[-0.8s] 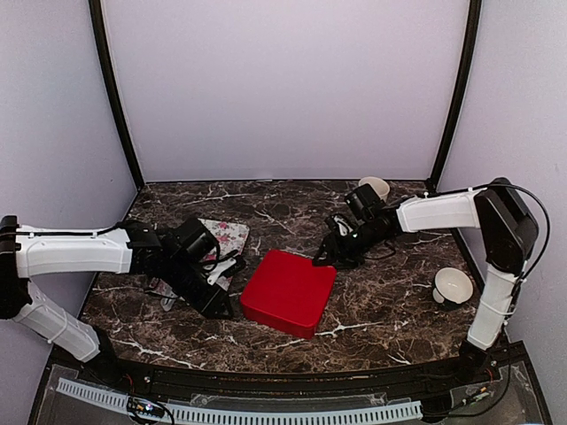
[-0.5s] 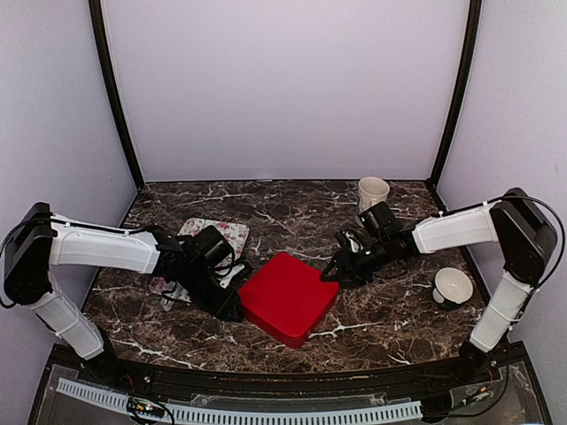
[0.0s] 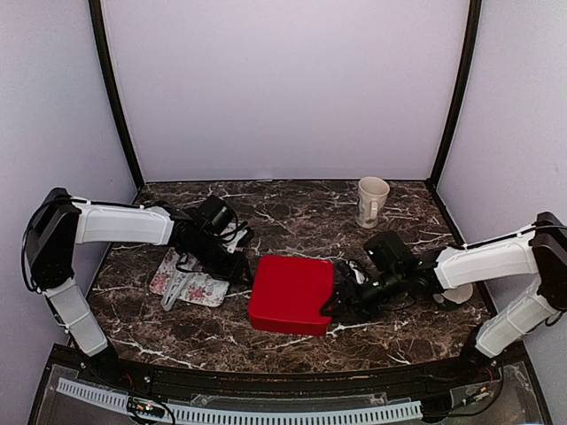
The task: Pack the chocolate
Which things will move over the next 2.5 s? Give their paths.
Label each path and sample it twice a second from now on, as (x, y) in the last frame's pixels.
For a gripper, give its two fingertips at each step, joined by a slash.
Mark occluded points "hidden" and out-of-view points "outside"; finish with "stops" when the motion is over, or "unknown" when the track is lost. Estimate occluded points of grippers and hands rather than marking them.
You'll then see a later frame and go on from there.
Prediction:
robot's left gripper: (242, 281)/(252, 283) (252, 291)/(260, 296) (260, 281)/(268, 285) (266, 260)/(274, 264) (244, 236)/(267, 242) (173, 186)/(201, 176)
robot's right gripper: (322, 312)/(334, 318) (319, 294)/(329, 298) (323, 285)/(332, 288) (314, 271)/(322, 273) (313, 241)/(328, 242) (359, 181)/(389, 192)

